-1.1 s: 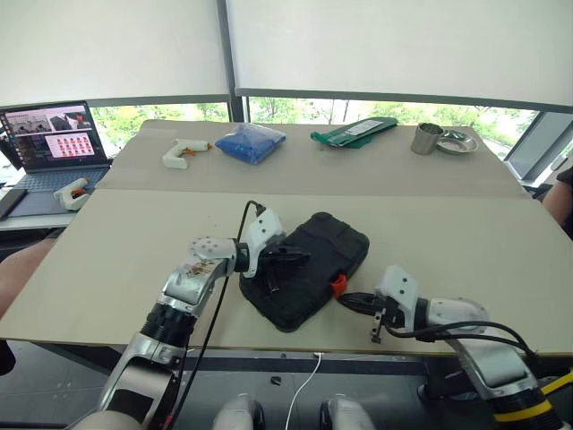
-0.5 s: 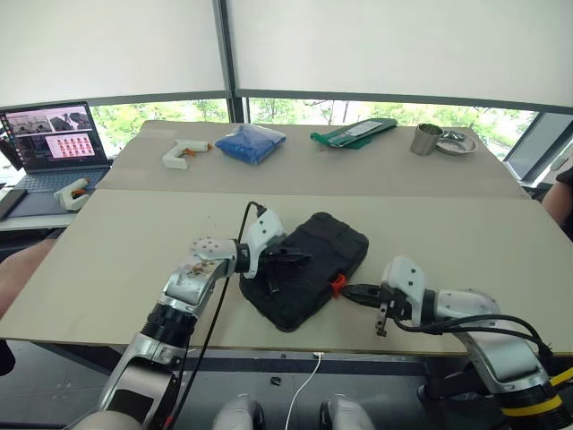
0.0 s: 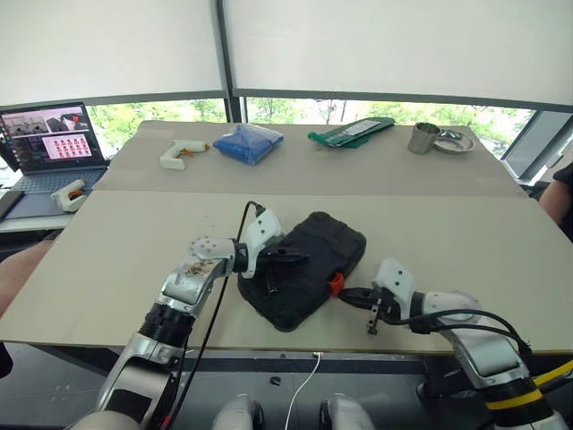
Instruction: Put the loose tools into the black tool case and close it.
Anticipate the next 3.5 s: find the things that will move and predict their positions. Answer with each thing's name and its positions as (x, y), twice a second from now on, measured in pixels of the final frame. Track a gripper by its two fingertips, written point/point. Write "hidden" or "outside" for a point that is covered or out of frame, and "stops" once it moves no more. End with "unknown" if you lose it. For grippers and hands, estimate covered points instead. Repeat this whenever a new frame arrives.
black tool case with red latch: (302, 271) (298, 271) (295, 271) (284, 269) (273, 268) (270, 268) (275, 270) (280, 271)
left gripper: (307, 254)/(310, 257) (305, 255)/(308, 259) (304, 257)/(306, 261) (301, 258)/(304, 262) (300, 259)/(303, 262) (290, 258)/(294, 264) (238, 258)/(250, 275) (186, 257)/(207, 286)
right gripper: (338, 293)/(338, 296) (336, 291)/(335, 293) (334, 288)/(333, 291) (323, 284)/(322, 287) (312, 281)/(312, 283) (316, 279)/(314, 284) (354, 272)/(346, 292) (391, 265)/(378, 300)

